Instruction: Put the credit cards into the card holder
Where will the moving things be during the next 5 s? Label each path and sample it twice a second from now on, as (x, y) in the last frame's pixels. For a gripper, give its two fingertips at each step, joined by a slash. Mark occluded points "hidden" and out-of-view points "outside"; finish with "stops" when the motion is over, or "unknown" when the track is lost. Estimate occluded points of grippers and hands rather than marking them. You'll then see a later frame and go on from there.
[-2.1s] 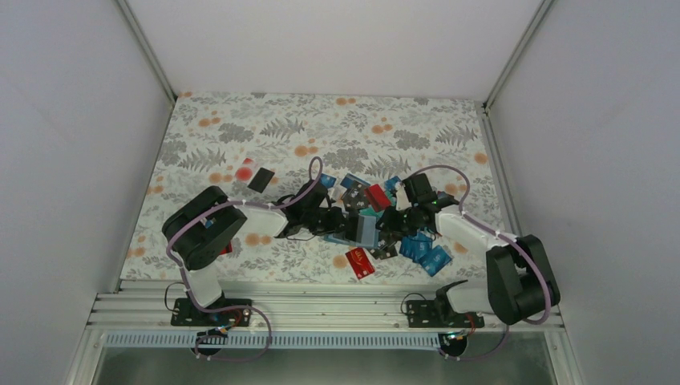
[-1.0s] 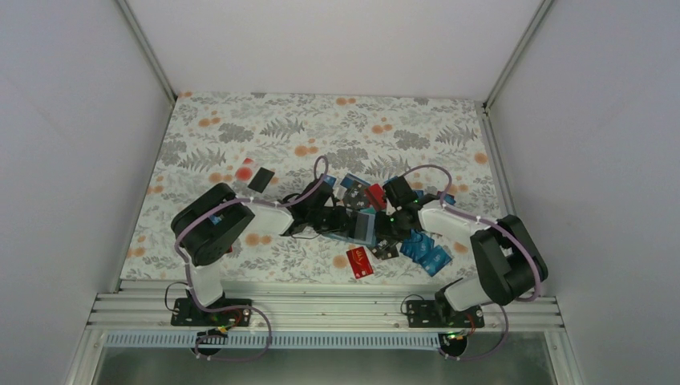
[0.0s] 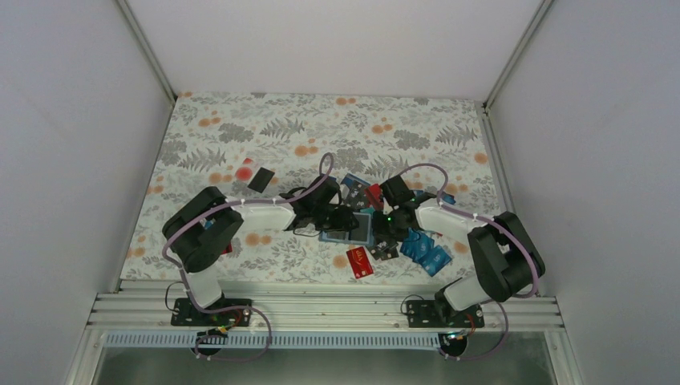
robot's left gripper: (348, 226)/(358, 225) (332, 223)/(351, 223) (327, 225)/(350, 226) (325, 224)/(352, 226) (318, 224)/(348, 227) (311, 223)/(342, 226) (317, 228)/(346, 230) (319, 227)/(349, 229) (328, 222)/(357, 225) (339, 221)/(367, 225) (354, 223)/(380, 228)
robot's right gripper: (375, 232)/(376, 233) (373, 223)/(374, 223) (370, 223)/(372, 223) (369, 224)/(370, 224) (369, 225)/(370, 225) (367, 225)/(368, 226) (363, 224)/(364, 224) (361, 226)/(362, 226) (361, 225)/(363, 226) (371, 218)/(373, 219) (388, 214)/(393, 216)

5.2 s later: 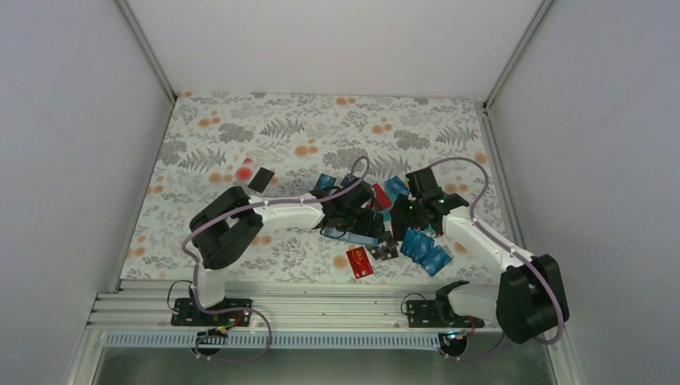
red credit card: (360, 263) (360, 263) (360, 263) (360, 263) (360, 263) (360, 263) (360, 263) (362, 266) (365, 270) (368, 275) (369, 275)
robot's left gripper: (359, 226)/(384, 231) (372, 224)/(397, 230) (371, 203)/(396, 213) (348, 209)/(371, 217) (356, 209)/(376, 218) (357, 218)/(375, 228) (339, 244)/(356, 256) (348, 249)/(365, 262) (358, 255)/(374, 269) stops
robot's right gripper: (396, 210)/(402, 213) (401, 202)/(425, 213) (400, 202)/(429, 218) (393, 218)/(420, 233) (402, 223)/(431, 240) (410, 230)/(438, 250) (382, 243)/(410, 257) (381, 247)/(408, 261) (379, 263)/(405, 277) (372, 279)/(396, 292) (368, 280)/(385, 294)

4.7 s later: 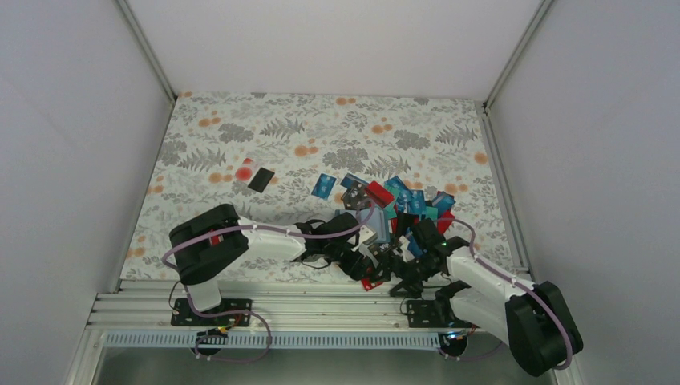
robot's left gripper: (361, 259)/(376, 274) (363, 256)/(377, 269) (366, 256)/(380, 270) (369, 263)/(379, 273) (370, 270)/(375, 274) (368, 271)/(372, 275) (368, 257)/(373, 261) (364, 270)/(369, 274) (364, 264)/(368, 268) stops
robot's right gripper: (370, 281)/(391, 294) (367, 280)/(383, 294) stops

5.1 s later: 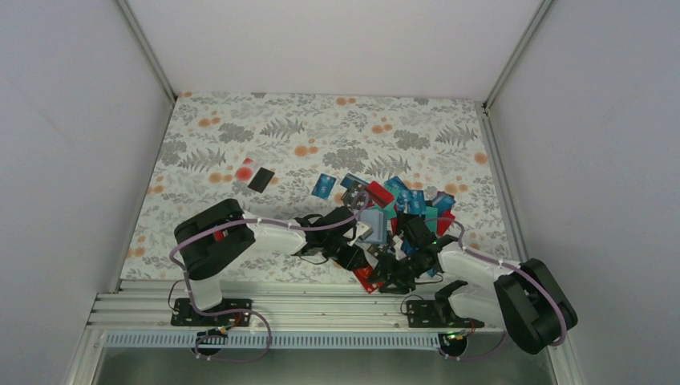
red credit card: (369, 278) (372, 279) (375, 277) (376, 274) (375, 278) (374, 278) (369, 254) (363, 229) (360, 216) (360, 214) (347, 211)
robot's left gripper: (362, 263)/(367, 266) (363, 266)/(368, 269) (363, 266)/(368, 270) (364, 269)/(369, 272) (363, 269)/(368, 271) (362, 267)/(366, 270) (341, 235)/(351, 240) (331, 226)/(341, 233) (347, 221)/(351, 225) (354, 218)/(354, 218) (334, 216)/(334, 216)
robot's right gripper: (368, 281)/(380, 290) (373, 278)/(385, 287) (376, 268)/(388, 277) (374, 257)/(380, 262) (374, 260)/(377, 262) (376, 262)/(377, 262) (369, 239)/(370, 240) (365, 202)/(366, 203) (362, 199)/(362, 199) (356, 188)/(368, 194) (359, 196)/(373, 197)

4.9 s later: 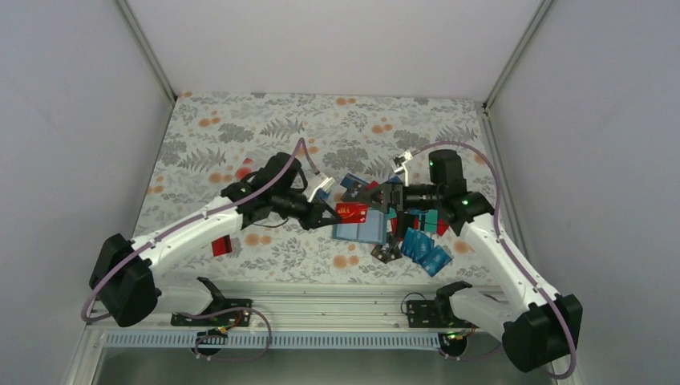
red credit card: (351, 213) hidden hidden hidden (346, 187) (349, 195) (358, 212) (364, 222) stops
robot's left gripper: (340, 219)/(340, 219) (322, 199)/(322, 199) (329, 197)/(329, 197) (332, 199)/(332, 200) (332, 201)/(333, 203) (324, 201)/(344, 221) (323, 214)/(344, 226) (329, 216)/(342, 222) (330, 220)/(339, 224) stops
robot's right gripper: (358, 198)/(371, 197) (348, 188)/(362, 203) (344, 173)/(354, 190) (336, 184)/(342, 194) (338, 192)/(339, 194) (353, 198)/(354, 198) (359, 214)/(360, 214) (363, 223)/(364, 224) stops

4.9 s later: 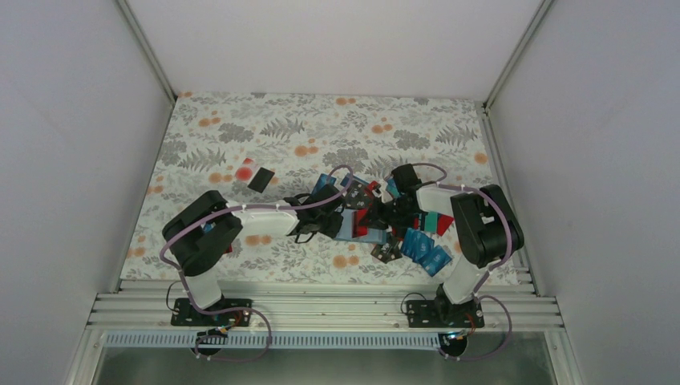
red credit card: (361, 222) (367, 223) (373, 224) (383, 226) (386, 227) (384, 227) (377, 226) (370, 226) stops
blue card holder: (360, 225) (366, 226) (371, 226) (382, 228) stops
robot's left gripper: (332, 221)/(338, 223) (333, 221)/(339, 223) (334, 222)/(340, 225) (335, 222)/(341, 225) (336, 223)/(341, 225) (337, 223)/(341, 225) (337, 224)/(341, 225) (323, 225)/(327, 226) (338, 219)/(343, 221) (351, 222)/(356, 224) (351, 226)/(355, 227)
robot's right gripper: (359, 224)/(360, 225) (357, 225)/(358, 226) (357, 220)/(371, 226) (365, 222)/(389, 228) (372, 222)/(397, 227) (368, 225)/(391, 230) (358, 225)/(380, 229) (357, 215)/(381, 218) (389, 216)/(415, 225) (386, 218)/(409, 230) (384, 216)/(404, 228)

